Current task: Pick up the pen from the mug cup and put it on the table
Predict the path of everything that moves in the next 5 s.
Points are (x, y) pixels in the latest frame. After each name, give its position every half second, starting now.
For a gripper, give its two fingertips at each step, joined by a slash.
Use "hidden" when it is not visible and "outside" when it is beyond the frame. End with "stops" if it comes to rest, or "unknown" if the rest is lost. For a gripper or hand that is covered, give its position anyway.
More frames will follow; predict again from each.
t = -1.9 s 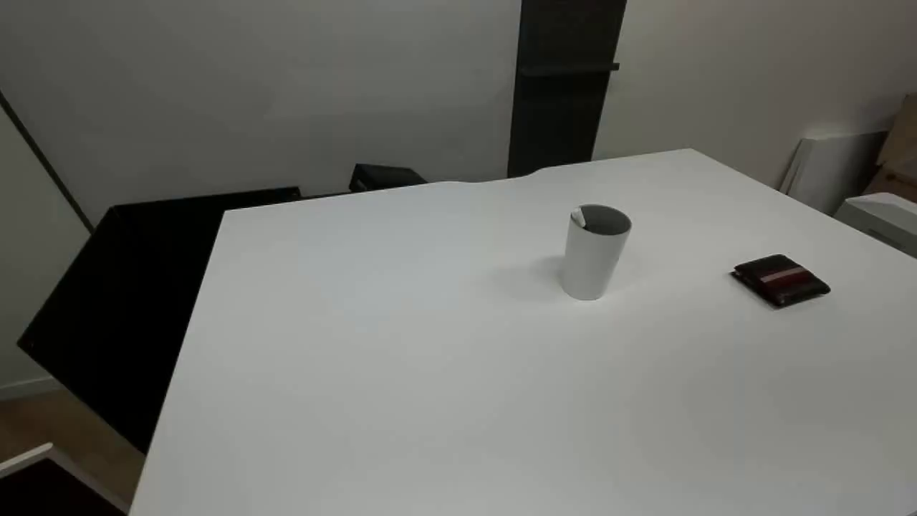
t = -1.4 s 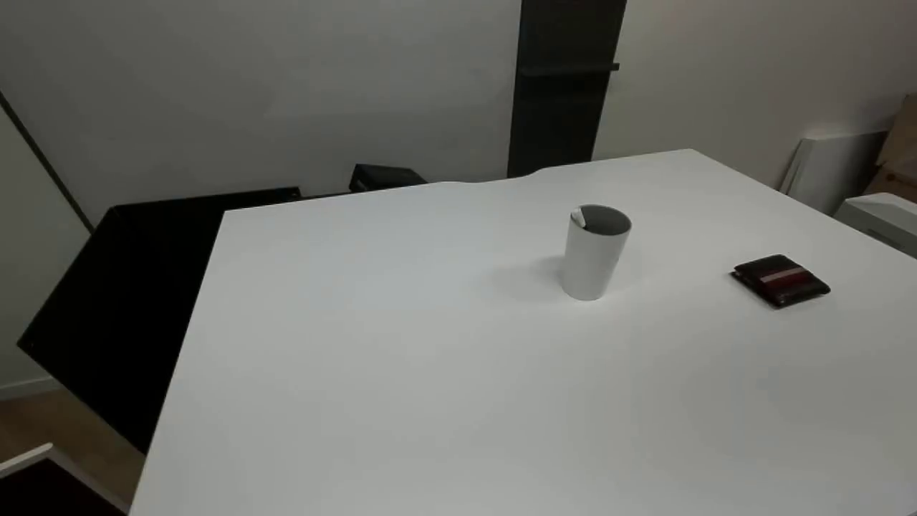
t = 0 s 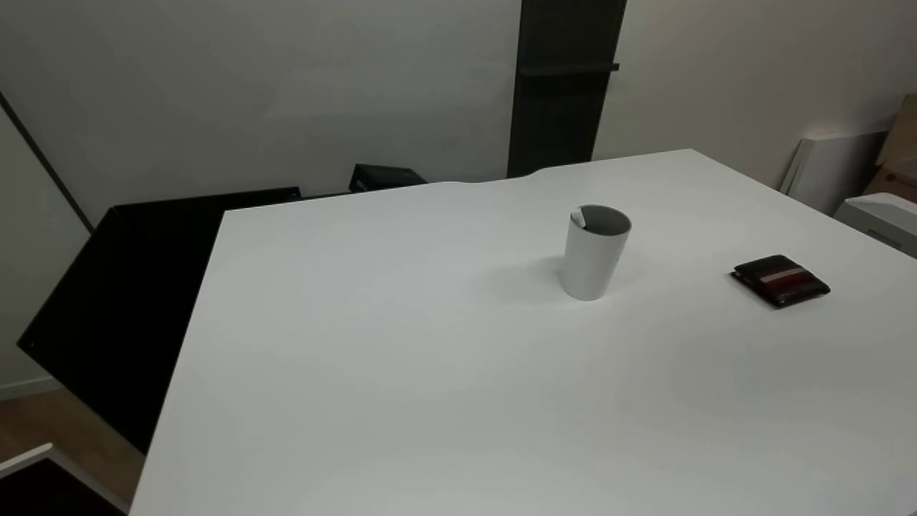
gripper: outside outside (890, 42)/(833, 69) (800, 88)/(759, 125) (730, 128)/(699, 170) (702, 127)/(673, 169) (700, 135)/(671, 177) (664, 156)/(638, 197) (626, 167)/(600, 207) (606, 182)/(582, 222) (594, 183)/(570, 223)

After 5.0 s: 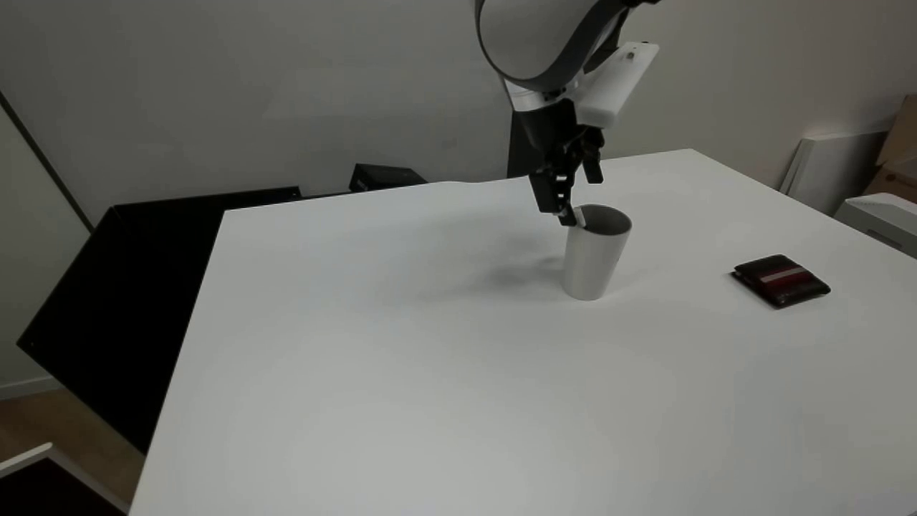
black and white marker pen: (586, 252) (586, 252) (586, 252) (590, 251) (595, 219) (601, 180) (608, 140) (522, 151) (504, 199) (510, 257) (549, 291)
gripper: (594, 183)/(570, 223) (595, 180)/(570, 219) (592, 195)/(575, 220) (586, 209)/(578, 219) (600, 186)/(590, 194) (622, 119)/(611, 127) (610, 95)/(599, 104) (524, 107)/(513, 118) (496, 155)/(487, 167) (511, 215)/(502, 224) (548, 242)/(539, 249)

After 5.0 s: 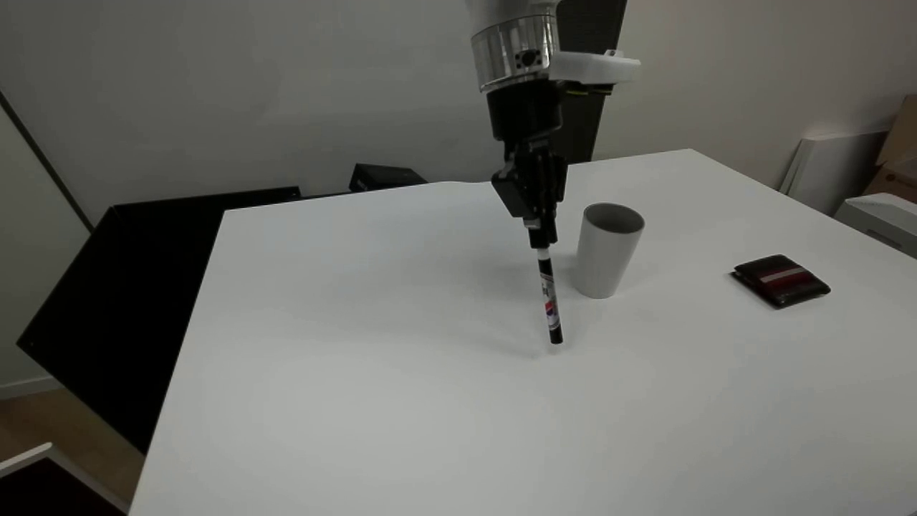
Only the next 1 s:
black and white marker pen: (549, 291) (553, 306) (518, 327)
gripper: (548, 242)/(539, 249) (553, 259)/(542, 266) (537, 240)/(508, 257)

